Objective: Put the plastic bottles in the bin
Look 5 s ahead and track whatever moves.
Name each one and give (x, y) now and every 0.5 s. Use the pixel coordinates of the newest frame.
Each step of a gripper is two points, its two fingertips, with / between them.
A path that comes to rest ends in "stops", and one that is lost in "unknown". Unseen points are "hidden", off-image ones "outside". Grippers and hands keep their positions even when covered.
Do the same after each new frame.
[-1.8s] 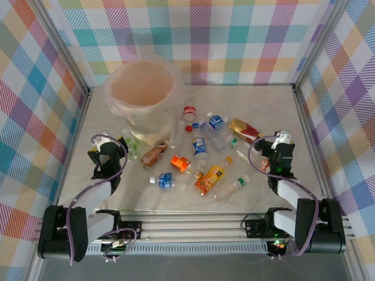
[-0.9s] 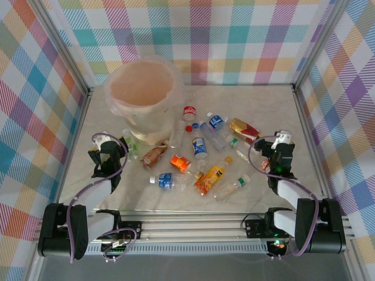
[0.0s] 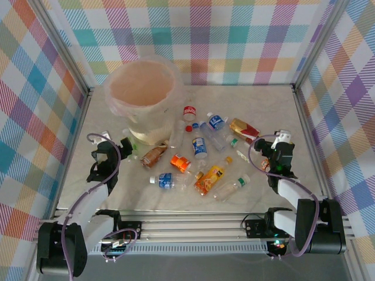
clear bottle with lime green label: (130, 144) (130, 144) (130, 144) (130, 144) (127, 144) (125, 144) (109, 139) (90, 116) (98, 81) (135, 67) (148, 84)
robot's left gripper: (103, 148)/(123, 140) (111, 148)/(130, 140) (115, 149)/(133, 141) (116, 152)/(133, 143) (118, 155)/(130, 148) (119, 154)/(128, 149) (116, 154)/(125, 148) (89, 145)/(98, 138) (95, 92)/(105, 86) (140, 76)/(150, 74) (145, 94)/(154, 93)
robot's right gripper: (262, 136)/(283, 141) (262, 137)/(283, 141) (262, 137)/(283, 141) (262, 137)/(283, 141) (262, 136)/(283, 140) (263, 135)/(284, 140) (263, 134)/(284, 139) (263, 133)/(285, 137) (266, 128)/(288, 134) (270, 125)/(291, 133) (266, 131)/(287, 140)

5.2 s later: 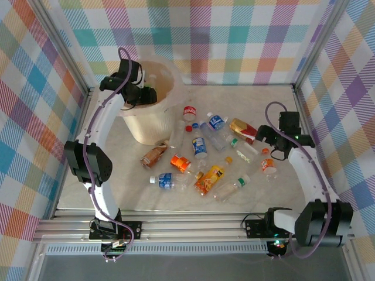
bottle with gold and red label: (243, 130) (243, 130) (243, 130) (243, 130) (243, 130) (243, 128) (244, 125) (247, 118) (250, 102) (238, 100) (214, 105)
robot's left gripper: (144, 100)/(153, 99) (142, 102)/(152, 102) (138, 103)/(155, 102) (133, 98)/(154, 96) (127, 94)/(150, 92) (127, 95)/(150, 92) (128, 96)/(150, 93) (127, 94)/(149, 91) (125, 92)/(147, 88) (143, 94)/(163, 91) (180, 96)/(198, 97)
robot's right gripper: (262, 134)/(283, 143) (258, 132)/(278, 139) (255, 125)/(276, 130) (249, 126)/(269, 125) (242, 132)/(259, 128) (242, 133)/(259, 128) (243, 131)/(256, 128) (247, 126)/(256, 123) (250, 109)/(261, 108) (235, 109)/(245, 107) (211, 113)/(218, 109)

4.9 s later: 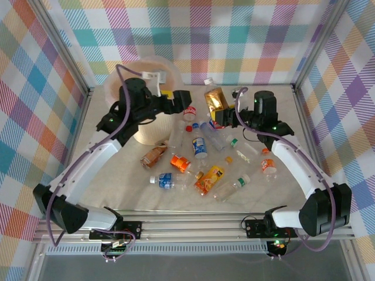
bottle with gold and red label: (216, 104) (206, 107) (206, 108) (189, 88) (171, 88) (153, 87) (147, 91) (146, 99) (144, 104) hidden hidden
robot's left gripper: (172, 93)/(191, 94) (196, 95)/(212, 96) (201, 95)/(208, 95) (180, 76)/(189, 76) (131, 53)/(142, 51) (135, 70)/(146, 69) (140, 81)/(151, 82) (141, 88)/(155, 89) (138, 89)/(158, 91) (131, 85)/(153, 85) (137, 93)/(159, 92)
robot's right gripper: (214, 113)/(222, 109) (202, 116)/(209, 111) (200, 117)/(210, 111) (218, 121)/(236, 117) (263, 129)/(286, 138) (271, 147)/(290, 160) (274, 152)/(291, 168) (267, 156)/(286, 170) (263, 161)/(282, 174) (261, 162)/(279, 174) (259, 165)/(273, 175)

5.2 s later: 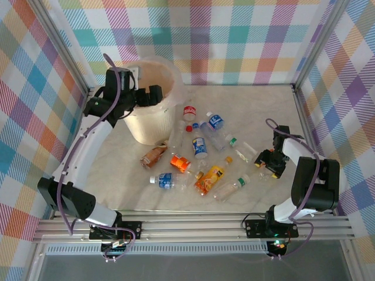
clear bottle with orange cap and label: (267, 164) (265, 153) (262, 141) (220, 123) (198, 114) (184, 103) (171, 93) (158, 86) (146, 85) (145, 92) (149, 100)
robot's left gripper: (136, 93)/(158, 92) (139, 95)/(160, 92) (148, 95)/(167, 91) (168, 97)/(185, 96) (189, 99)/(200, 99) (196, 99)/(201, 99) (179, 88)/(185, 89) (138, 52)/(145, 52) (136, 63)/(143, 63) (139, 74)/(145, 75) (138, 80)/(151, 80)
robot's right gripper: (259, 166)/(271, 174) (261, 165)/(271, 172) (252, 143)/(261, 148) (211, 127)/(219, 126) (192, 125)/(200, 122) (189, 127)/(198, 122) (197, 130)/(214, 124) (223, 136)/(245, 139) (234, 152)/(256, 161) (234, 174)/(253, 187) (227, 180)/(244, 195)

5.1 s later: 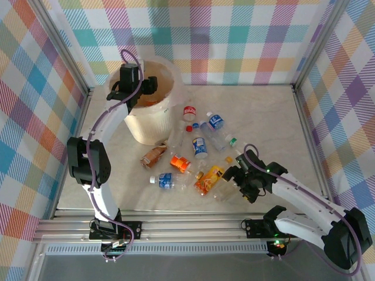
clear bottle with white cap and green band: (231, 188) (231, 188) (231, 188) (231, 188) (233, 179) (228, 157) (216, 137) (206, 130) (204, 130) (202, 128) (187, 113)
robot's left gripper: (137, 80)/(152, 80) (130, 76)/(151, 74) (128, 85)/(149, 80) (125, 97)/(145, 91) (126, 98)/(146, 92) (140, 101)/(158, 97) (165, 95)/(183, 95) (196, 101)/(207, 107) (210, 108)/(217, 113) (210, 110)/(215, 113) (189, 94)/(196, 97)
robot's right gripper: (226, 180)/(242, 195) (222, 182)/(239, 197) (222, 184)/(238, 198) (223, 183)/(236, 194) (228, 182)/(238, 191) (224, 154)/(235, 158) (209, 137)/(219, 134) (201, 132)/(210, 126) (199, 133)/(208, 127) (198, 133)/(210, 125) (203, 134)/(221, 126)

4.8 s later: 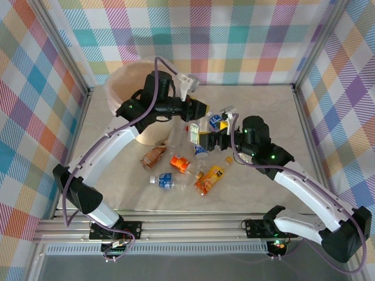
clear bottle with white cap and green band: (198, 125) (169, 95) (147, 71) (145, 80) (147, 89) (149, 95) (150, 99) (152, 102) (155, 102) stops
orange juice bottle with yellow cap: (212, 177) (212, 177) (212, 177) (212, 177) (212, 177) (212, 177) (212, 177) (212, 177) (213, 178) (219, 179) (223, 182)
robot's left gripper: (202, 104)/(207, 107) (168, 72)/(175, 74) (135, 41)/(145, 42) (141, 61)/(149, 63) (145, 73)/(153, 75) (148, 86)/(155, 88) (145, 86)/(156, 89) (141, 85)/(159, 90) (135, 78)/(156, 83) (127, 75)/(150, 78) (126, 76)/(149, 75)
robot's right gripper: (199, 134)/(215, 125) (213, 130)/(232, 127) (220, 136)/(242, 141) (221, 144)/(241, 152) (219, 157)/(238, 168) (212, 165)/(230, 176) (207, 170)/(225, 181) (204, 171)/(222, 182) (206, 174)/(224, 185) (210, 178)/(226, 186) (214, 183)/(226, 188)

